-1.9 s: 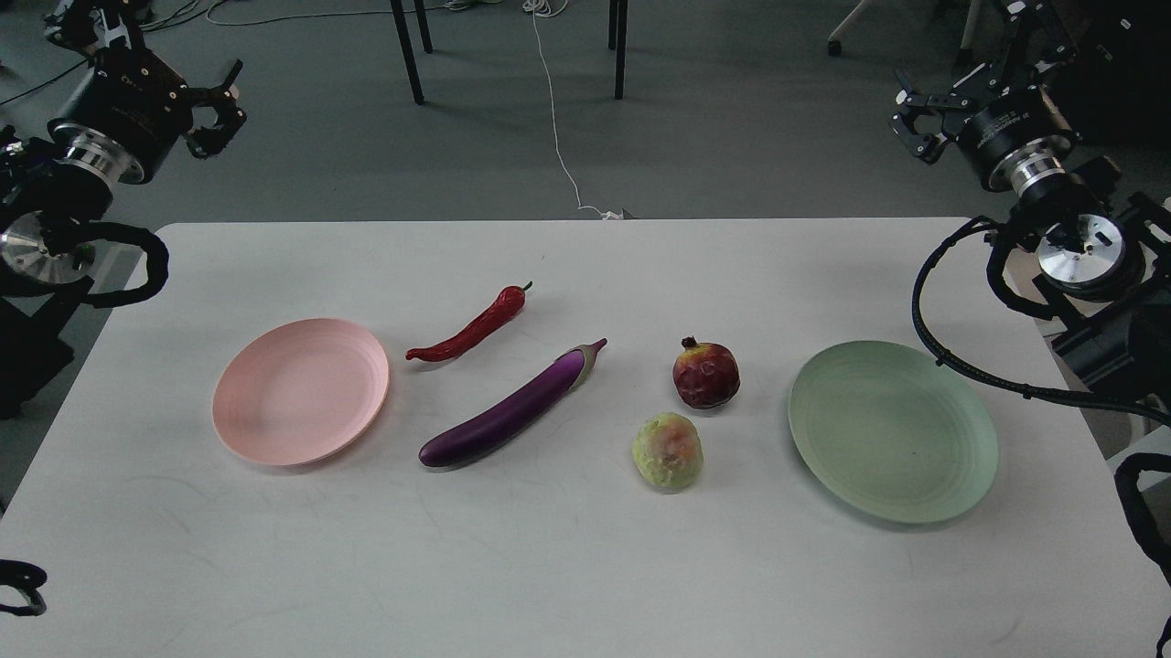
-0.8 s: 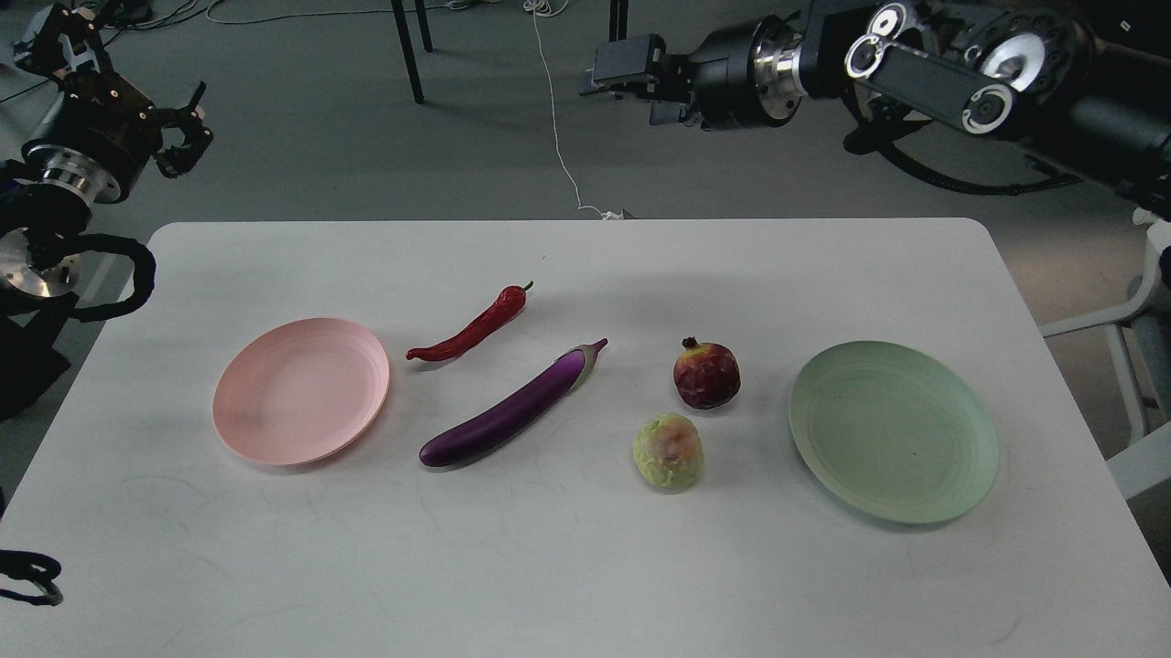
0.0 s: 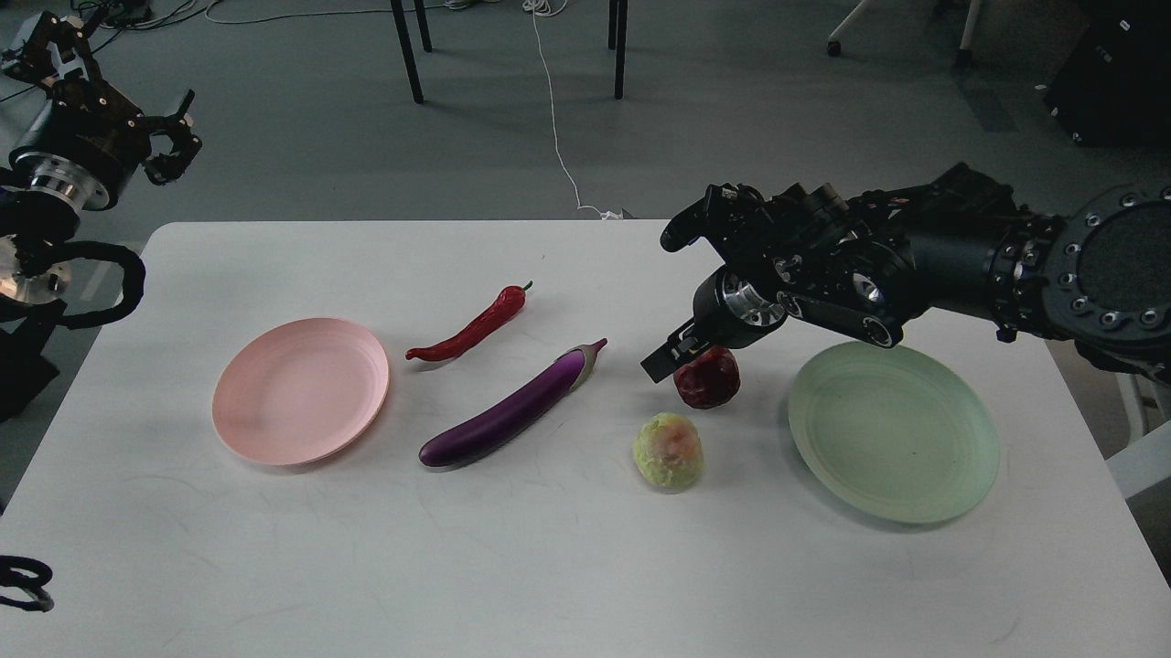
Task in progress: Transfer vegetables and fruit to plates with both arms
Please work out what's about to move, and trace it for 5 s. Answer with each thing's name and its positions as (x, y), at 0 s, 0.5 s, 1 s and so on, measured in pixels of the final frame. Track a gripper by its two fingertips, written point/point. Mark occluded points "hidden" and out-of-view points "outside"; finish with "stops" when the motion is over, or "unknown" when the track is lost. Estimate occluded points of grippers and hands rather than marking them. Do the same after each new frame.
dark red pomegranate: (706, 375) (717, 405) (750, 406) (801, 328) (908, 380) (956, 424) (970, 437) stops
yellow-green peach: (668, 451) (668, 451) (666, 457) (666, 457) (666, 457) (666, 457) (666, 460) (703, 401) (827, 386) (887, 407) (890, 409)
robot's left gripper: (101, 16)/(184, 89) (102, 18)/(185, 90) (97, 18)/(181, 91) (93, 17)/(177, 90) (95, 17)/(179, 90) (96, 17)/(179, 90) (80, 12)/(166, 86) (71, 14)/(157, 88) (67, 12)/(154, 86) (203, 5)/(247, 89) (498, 150)/(460, 183)
robot's right gripper: (652, 370)/(697, 338) (677, 404)/(714, 375) (717, 405)/(734, 391) (764, 314)/(787, 301) (887, 406)/(947, 378) (765, 364)/(821, 336) (637, 453)/(681, 418) (663, 444)/(688, 423) (839, 383)/(877, 357) (845, 381)/(905, 354) (857, 176)/(907, 209)

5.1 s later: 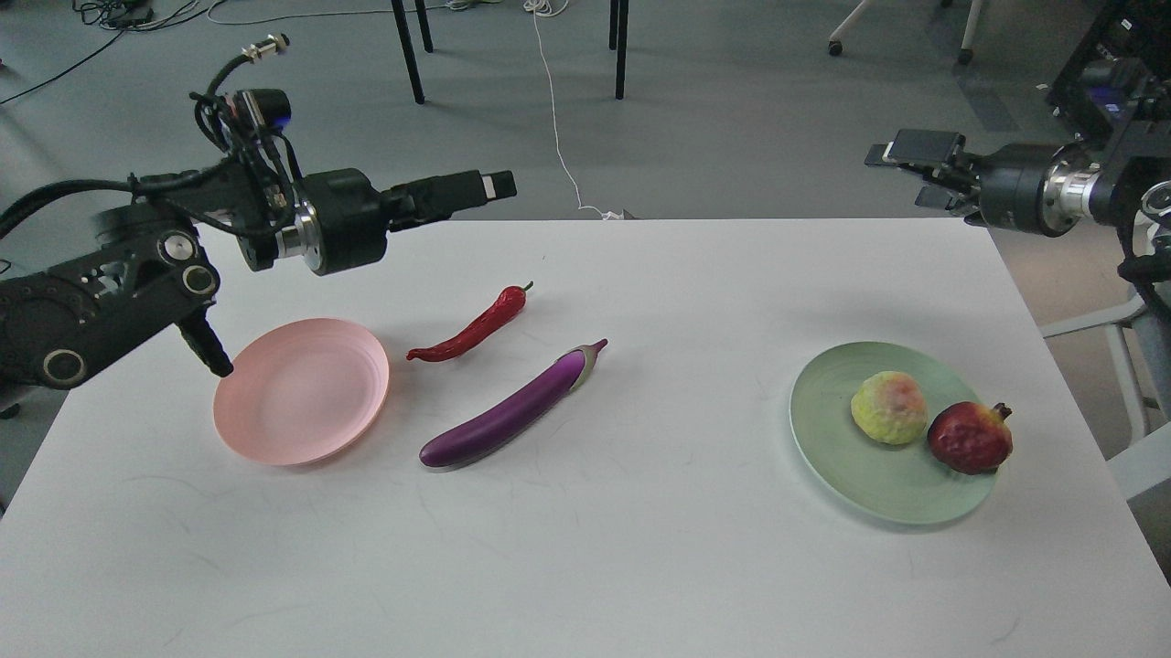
purple eggplant: (512, 409) (512, 409) (509, 404) (462, 382) (277, 379) (257, 383) (263, 387) hidden hidden (271, 388) (276, 389)
red chili pepper: (476, 327) (476, 327) (476, 327) (476, 327) (476, 327) (476, 327) (476, 327) (476, 327) (479, 330) (413, 345) (317, 381)
robot's left gripper: (514, 210)/(466, 218) (542, 408)/(512, 355) (524, 424)/(512, 404) (473, 360)/(467, 354) (271, 383)/(246, 369) (281, 364)/(235, 343) (453, 280)/(415, 255) (474, 360)/(445, 337) (466, 354)/(461, 350) (367, 324)/(362, 319) (308, 417)/(279, 395)
robot's right gripper: (880, 140)/(921, 185) (1005, 41)/(955, 124) (1053, 129)/(984, 196) (1055, 130)/(986, 197) (1030, 133)/(964, 199) (1038, 131)/(971, 198) (1032, 137)/(966, 203) stops

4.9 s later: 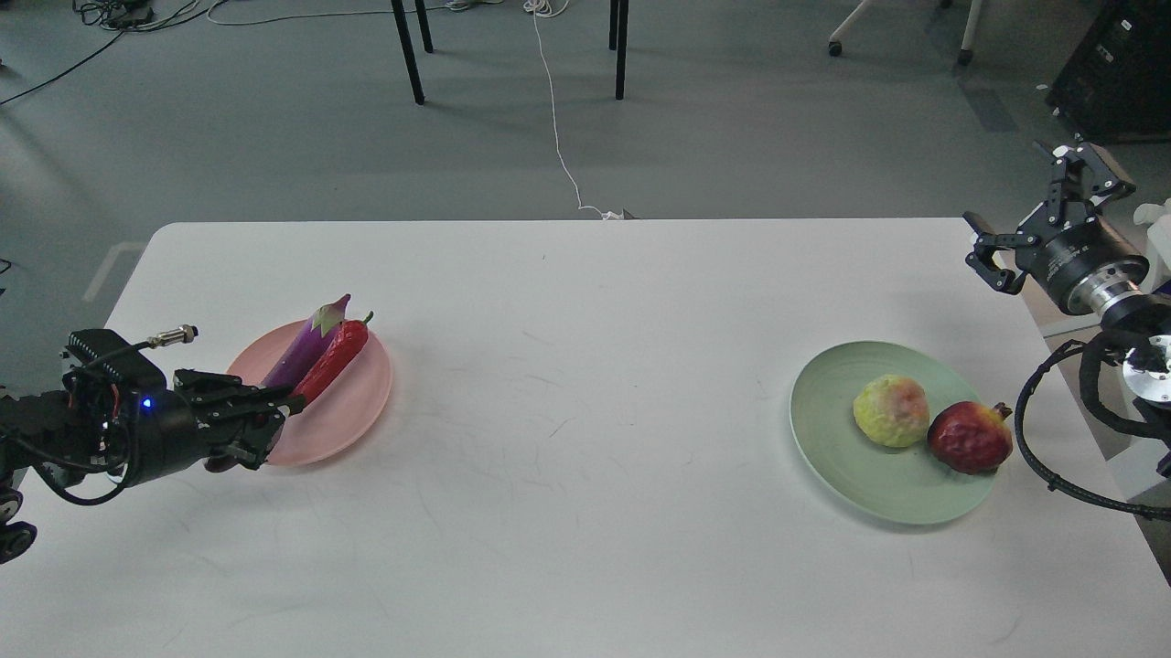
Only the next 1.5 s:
red chili pepper: (317, 377) (317, 404) stops
robot's left gripper: (301, 410)/(286, 398) (314, 374)/(261, 348) (198, 3)/(228, 85) (165, 14)/(244, 83)
robot's right gripper: (1036, 145)/(970, 211) (1042, 129)/(974, 196) (1081, 1)/(988, 71) outside/(962, 38)

